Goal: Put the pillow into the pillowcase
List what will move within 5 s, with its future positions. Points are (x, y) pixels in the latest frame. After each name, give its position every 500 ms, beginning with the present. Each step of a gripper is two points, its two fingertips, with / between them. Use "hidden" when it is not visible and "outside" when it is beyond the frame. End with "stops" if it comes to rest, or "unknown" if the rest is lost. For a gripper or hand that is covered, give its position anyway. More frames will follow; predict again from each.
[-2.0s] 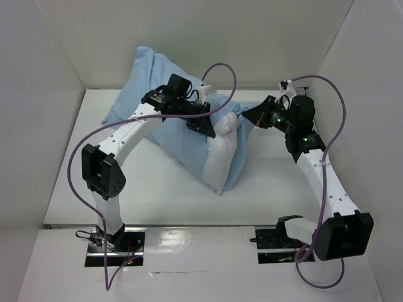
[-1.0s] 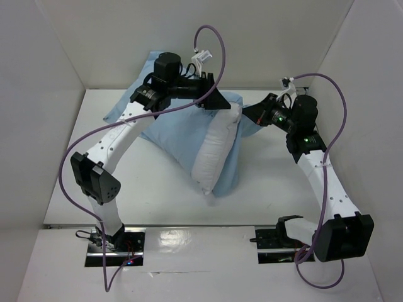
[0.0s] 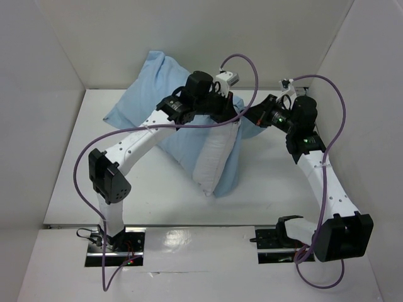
white pillow: (184, 123) (185, 121) (186, 121) (179, 122) (171, 126) (168, 126) (168, 125) (171, 125) (172, 125) (177, 122) (179, 120)
blue and green pillowcase: (179, 120) (179, 117) (183, 118) (179, 121) (172, 125) (169, 125) (169, 125) (170, 124) (171, 123) (174, 119) (176, 118)
robot's left gripper: (238, 119)/(238, 119) (237, 122)/(237, 122) (244, 119)/(244, 119) (238, 125)/(250, 129) (223, 133)/(235, 132) (224, 129)/(224, 129) (222, 126)/(227, 125) (218, 113)/(224, 112) (217, 123)/(217, 123) (219, 142)/(219, 142) (222, 139)/(222, 139)
robot's right gripper: (241, 110)/(241, 110) (240, 111)/(240, 111) (239, 114)/(239, 114) (235, 123)/(235, 123) (232, 132)/(232, 132) (232, 130)/(232, 130) (232, 129)/(232, 129) (232, 128)/(232, 128) (233, 126)/(233, 126) (234, 123)/(234, 123) (233, 118)/(233, 118)

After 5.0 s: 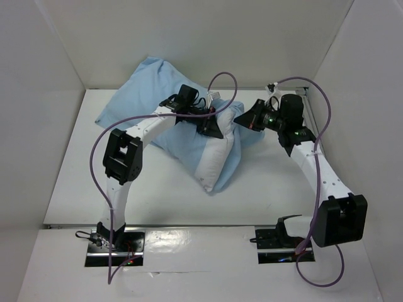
white pillow: (179, 120) (176, 121) (175, 121) (175, 121) (176, 121) (176, 121) (176, 119) (173, 111) (174, 108) stops
blue and green pillowcase: (176, 118) (172, 118) (171, 119) (171, 120) (171, 120) (171, 119) (171, 118) (169, 113) stops
robot's left gripper: (222, 139)/(222, 139) (215, 140)/(215, 140) (219, 141)/(219, 141) (220, 139)/(220, 139) (210, 124)/(222, 125) (196, 157)/(213, 169) (196, 151)/(212, 159) (205, 134)/(205, 134) (201, 123)/(201, 123) (201, 120)/(201, 120) (202, 119)/(202, 119)
robot's right gripper: (234, 119)/(234, 119) (201, 129)/(201, 129) (221, 143)/(222, 143) (238, 132)/(251, 134) (257, 123)/(270, 130) (254, 134)/(267, 141) (247, 146)/(260, 154) (240, 143)/(245, 149) (228, 131)/(232, 135) (223, 121)/(228, 127) (226, 127)/(226, 127)

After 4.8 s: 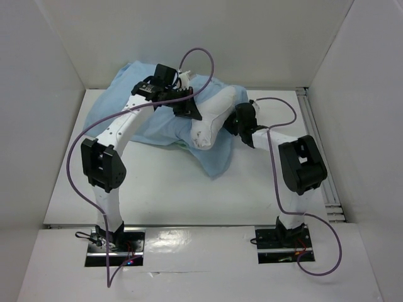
blue and green pillowcase: (169, 110) (172, 111) (173, 110) (174, 109) (175, 110) (176, 111) (176, 111) (177, 110) (182, 112) (190, 114) (198, 117)
robot's left gripper: (201, 118)/(201, 118) (204, 117)/(204, 117) (206, 119)/(206, 119) (206, 119)/(206, 119) (208, 123)/(216, 119) (197, 100)/(197, 100) (126, 127)/(136, 116) (119, 124)/(129, 113) (105, 129)/(115, 116) (117, 175)/(129, 159) (140, 166)/(140, 166)
robot's right gripper: (222, 123)/(222, 123) (225, 130)/(225, 130) (213, 136)/(213, 136) (200, 121)/(200, 121) (221, 118)/(230, 120) (229, 129)/(243, 131) (202, 177)/(219, 176) (228, 173)/(228, 173) (281, 149)/(281, 149) (277, 153)/(277, 153) (275, 152)/(275, 152)

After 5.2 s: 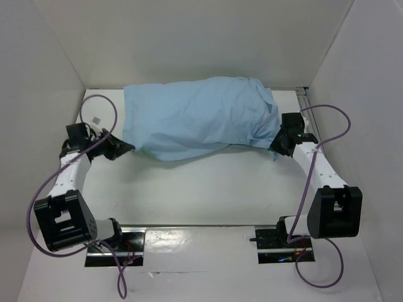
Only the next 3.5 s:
blue and green pillowcase: (201, 118) (199, 103) (194, 122) (204, 156) (201, 158) (201, 159) (198, 142) (198, 146)
robot's left gripper: (133, 147)/(133, 147) (100, 89)/(100, 89) (59, 70)/(59, 70) (90, 82)/(93, 65) (127, 115)/(142, 105) (142, 158)/(144, 157) (145, 123)/(145, 123) (122, 107)/(141, 98)
robot's right gripper: (275, 149)/(275, 149) (298, 101)/(298, 101) (323, 64)/(323, 64) (286, 79)/(298, 87) (265, 102)/(283, 109) (250, 145)/(256, 147) (250, 131)/(252, 132) (262, 103)/(284, 113)

